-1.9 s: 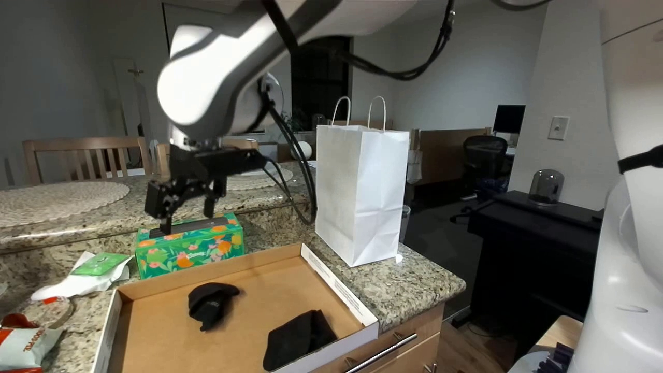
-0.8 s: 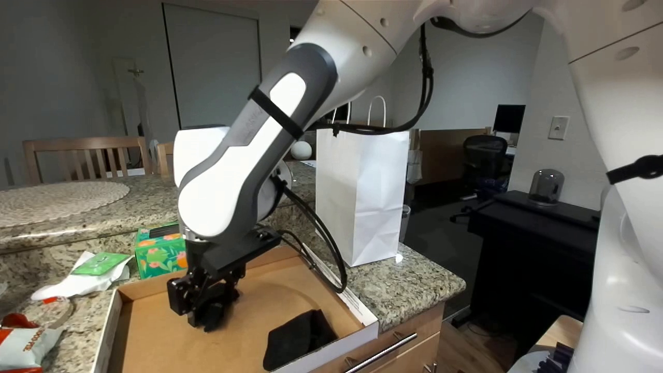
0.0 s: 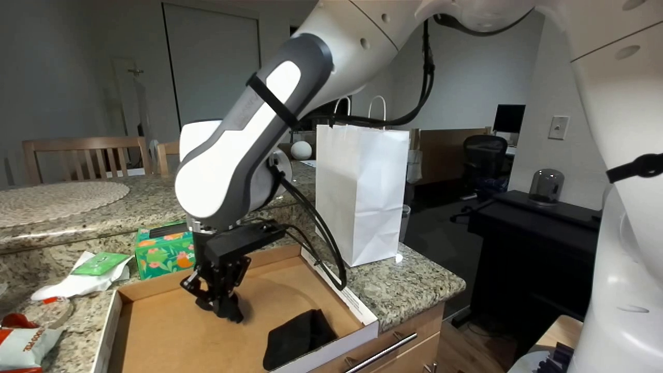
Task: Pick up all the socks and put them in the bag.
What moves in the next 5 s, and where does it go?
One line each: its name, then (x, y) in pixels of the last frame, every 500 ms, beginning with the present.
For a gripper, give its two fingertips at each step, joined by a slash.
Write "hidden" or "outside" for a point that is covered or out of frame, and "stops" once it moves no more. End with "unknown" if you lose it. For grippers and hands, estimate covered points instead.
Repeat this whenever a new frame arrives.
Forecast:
crumpled black sock: (221, 304) (232, 215) (249, 124) (329, 44) (392, 48) hidden hidden hidden hidden hidden hidden
gripper: (224, 310)/(220, 313) (226, 236)/(222, 237) (251, 130)/(248, 131) (329, 54)/(327, 54) (393, 54)/(391, 54) (374, 82)/(372, 82) (367, 79)/(360, 76) (321, 30)/(309, 18) (258, 84)/(236, 79) (270, 188)/(242, 198) (292, 264)/(259, 277)

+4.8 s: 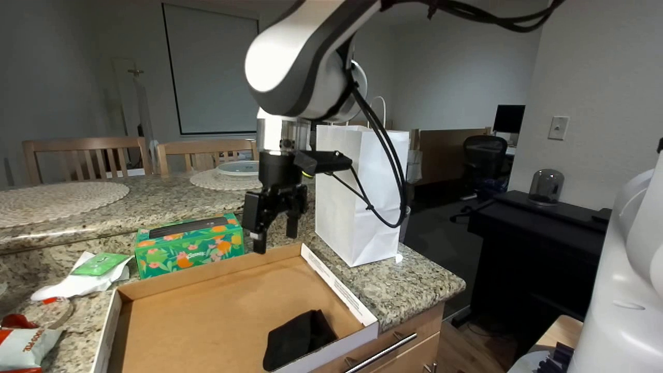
folded black sock: (297, 339) (297, 339) (297, 339) (295, 340) (289, 341) (288, 338) stops
gripper: (291, 237)/(261, 251) (302, 284)/(266, 297) (324, 304)/(287, 314) (327, 324)/(295, 334) (315, 326)/(301, 329) (308, 323)/(304, 324) (284, 250)/(280, 251) (287, 207)/(279, 206) (270, 264)/(245, 272) (293, 292)/(256, 310) (303, 311)/(264, 333)

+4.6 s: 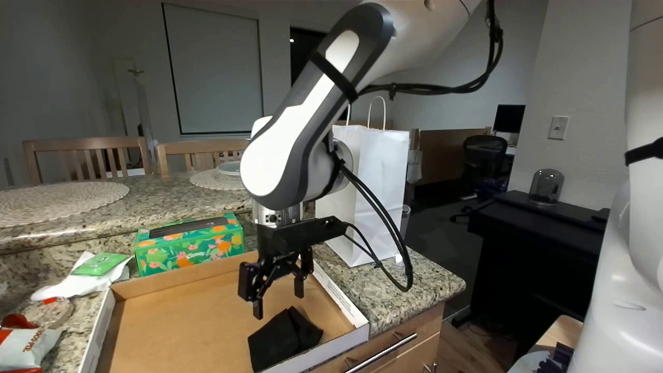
folded black sock: (283, 338) (287, 334) (291, 330) (295, 323) (284, 263) (282, 135) (306, 37) hidden hidden hidden hidden
gripper: (298, 298)/(261, 317) (304, 315)/(265, 337) (302, 326)/(273, 342) (298, 328)/(290, 332) (285, 269)/(279, 272) (273, 139)/(268, 140) (314, 38)/(309, 37) (361, 37)/(359, 36) (361, 73)/(358, 73) (367, 88)/(356, 87) (352, 77)/(335, 73)

